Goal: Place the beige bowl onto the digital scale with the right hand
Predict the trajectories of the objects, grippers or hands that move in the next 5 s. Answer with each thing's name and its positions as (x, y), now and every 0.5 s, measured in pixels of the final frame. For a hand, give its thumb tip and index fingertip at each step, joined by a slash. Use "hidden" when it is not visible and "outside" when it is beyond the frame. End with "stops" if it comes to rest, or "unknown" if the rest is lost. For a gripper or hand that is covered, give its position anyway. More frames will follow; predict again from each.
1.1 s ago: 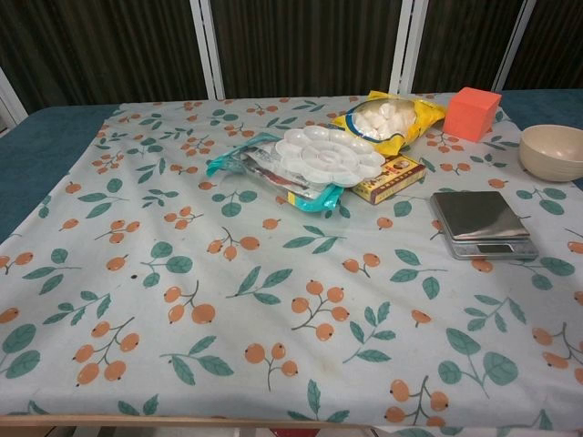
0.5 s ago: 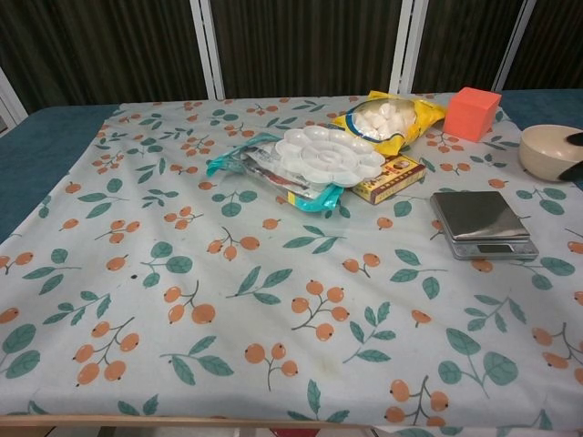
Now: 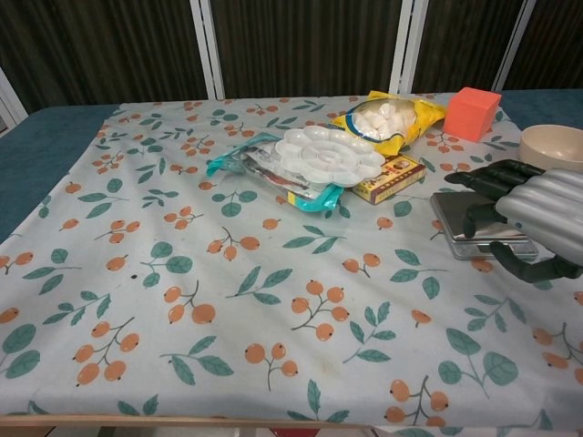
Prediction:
beige bowl: (556, 152) (556, 152) (556, 152) (556, 152) (556, 152) (556, 152) (556, 152) (560, 151) (567, 150) (522, 142) (491, 164)
right robot hand: (493, 245)/(469, 235) (482, 248)/(466, 242) (482, 255)/(463, 248) (482, 258)/(463, 249) (482, 259)/(462, 249) (537, 221)/(503, 152) (572, 189)/(544, 125) (568, 184)/(553, 140) (558, 174)/(561, 143) (511, 171)/(514, 139) (487, 196)/(481, 167)

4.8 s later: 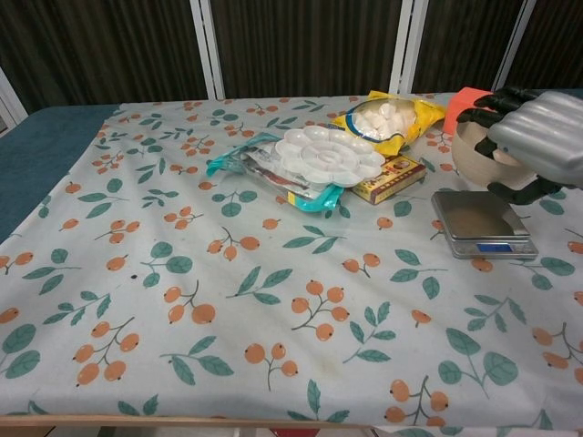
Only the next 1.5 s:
beige bowl: (496, 154) (482, 180) stops
right robot hand: (489, 187)/(488, 156) (485, 211)/(470, 185) (508, 215)/(464, 149) outside

